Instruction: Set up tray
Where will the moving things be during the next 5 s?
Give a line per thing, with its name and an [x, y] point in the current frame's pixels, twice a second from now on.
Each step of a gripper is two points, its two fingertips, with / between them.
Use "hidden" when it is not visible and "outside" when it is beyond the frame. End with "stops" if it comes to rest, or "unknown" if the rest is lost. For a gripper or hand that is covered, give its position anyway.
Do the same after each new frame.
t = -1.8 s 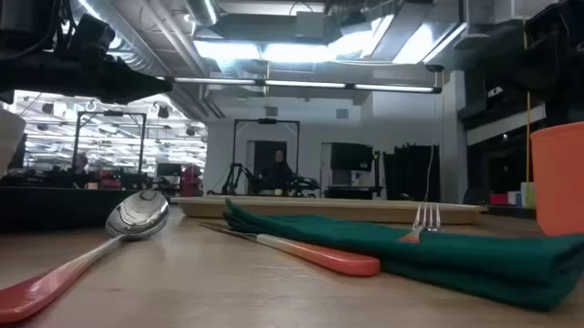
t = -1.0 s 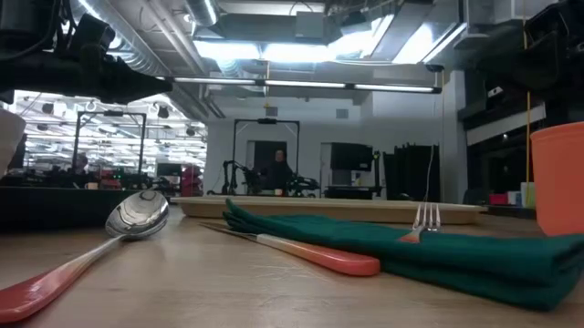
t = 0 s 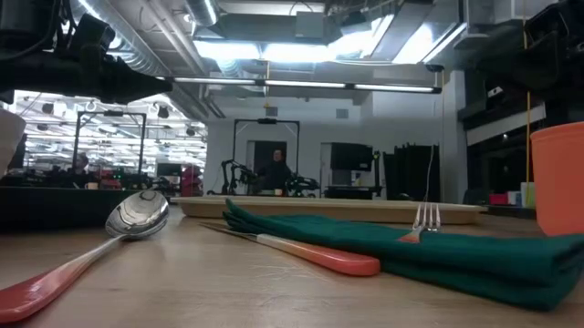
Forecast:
robot's left gripper: [171, 89]/[171, 89] [171, 89]/[171, 89] [171, 89]/[171, 89] [171, 89]/[171, 89] [171, 89]/[171, 89] [171, 89]/[171, 89] [171, 89]/[171, 89] [171, 89]/[171, 89] [171, 87]/[171, 87] [170, 82]/[170, 82] [174, 64]/[174, 64]
robot's right gripper: [479, 64]/[478, 65] [479, 64]/[478, 65] [479, 64]/[478, 65] [479, 64]/[478, 65] [479, 64]/[478, 65] [479, 64]/[478, 65] [479, 64]/[478, 65] [476, 66]/[475, 66] [476, 56]/[475, 57] [461, 61]/[461, 62] [444, 77]/[443, 77]

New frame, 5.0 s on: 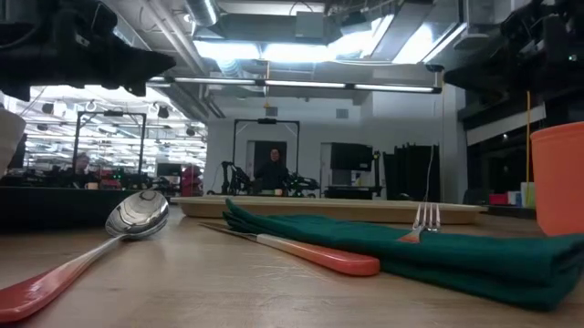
robot's left gripper: [174, 64]/[174, 64] [217, 76]/[217, 76] [230, 61]/[230, 61] [231, 57]/[231, 57] [231, 51]/[231, 51] [232, 53]/[232, 53] stops
robot's right gripper: [444, 77]/[443, 77] [438, 84]/[438, 84] [438, 73]/[437, 74] [440, 62]/[439, 63] [484, 83]/[483, 84] [533, 88]/[532, 88] [539, 104]/[535, 105] [556, 105]/[550, 107] [543, 106]/[538, 108] [528, 105]/[524, 107] [521, 102]/[506, 109]

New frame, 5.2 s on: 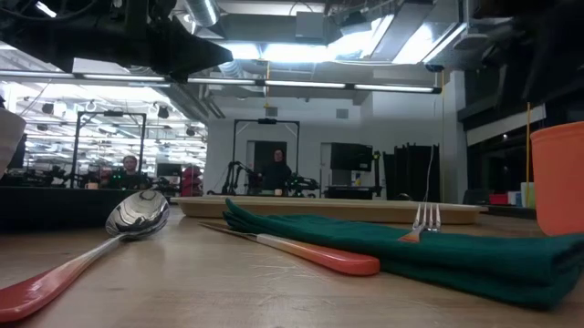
orange mug: [568, 180] [568, 180] [568, 180] [568, 180] [568, 180] [568, 180] [568, 180] [568, 180] [562, 180] [558, 149] [532, 76]
robot's right gripper: [536, 103]/[506, 113] outside/[564, 104] outside outside outside outside outside outside outside outside outside

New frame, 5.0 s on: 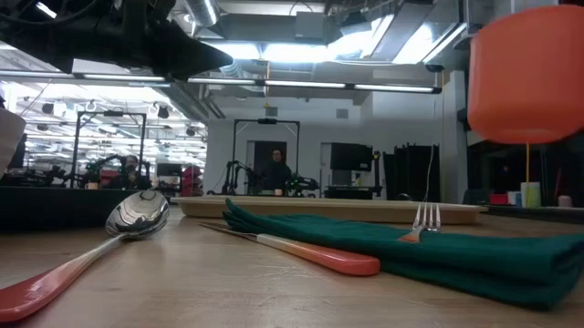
orange mug: [532, 76] [464, 73] [422, 92] [381, 102] [354, 107] [347, 127] [341, 126] stops
robot's left gripper: [231, 60]/[231, 59] [231, 61]/[231, 61] [241, 61]/[241, 61] [247, 65]/[247, 65] [272, 86]/[272, 86] [283, 81]/[282, 85] [309, 81]/[305, 87] [319, 99]/[315, 105] [321, 97]/[316, 104] [320, 86]/[315, 94] [315, 89]/[311, 95]
robot's right gripper: outside [514, 78]/[507, 83] [442, 91]/[438, 95] [423, 100]/[420, 104] [387, 116]/[385, 118] [378, 123]/[377, 126] [372, 122]/[371, 125] stops

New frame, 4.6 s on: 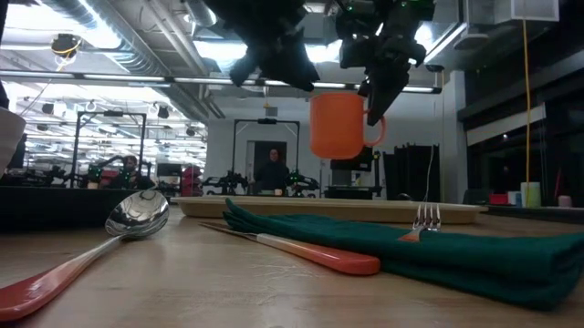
orange mug: [340, 126] [339, 127] [338, 128] [337, 128] [339, 134] [340, 136] [338, 136] [333, 138] [314, 142] [285, 137] [265, 143]
robot's left gripper: [317, 80]/[312, 88] [315, 90]/[311, 96] [316, 97]/[311, 102] [312, 107]/[309, 111] [312, 115]/[310, 116] [317, 129]/[314, 131] [314, 132]/[313, 132] [309, 135]/[309, 135] [298, 136]/[298, 136] [258, 126]/[258, 126] [244, 132]/[244, 132]
robot's right gripper: [373, 123]/[371, 125] [372, 123]/[371, 124] [369, 121]/[367, 123] [365, 119]/[363, 121] [361, 117]/[358, 119] [358, 116]/[356, 118] [356, 114]/[353, 116] [352, 111]/[347, 116] [357, 111]/[350, 115] [355, 109]/[349, 114] [355, 108]/[355, 108]

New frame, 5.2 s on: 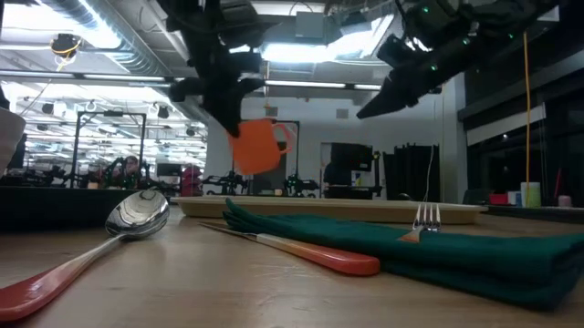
orange mug: [257, 146] [258, 148] [258, 152] [257, 163] [257, 170] [258, 175] [260, 180] [259, 180] [259, 181] stops
robot's left gripper: [237, 136]/[237, 136] [241, 122]/[241, 122] [244, 141]/[244, 141] [233, 157]/[233, 157] [240, 158]/[240, 158] [238, 169]/[237, 169] [242, 171]/[242, 171] [240, 171]/[240, 171] [241, 171]/[241, 171] [241, 174]/[240, 175] [246, 174]/[245, 174]
robot's right gripper: [357, 117]/[357, 117] [355, 111]/[355, 111] [353, 108]/[353, 108] [353, 108]/[353, 108] [351, 104]/[351, 104] stops

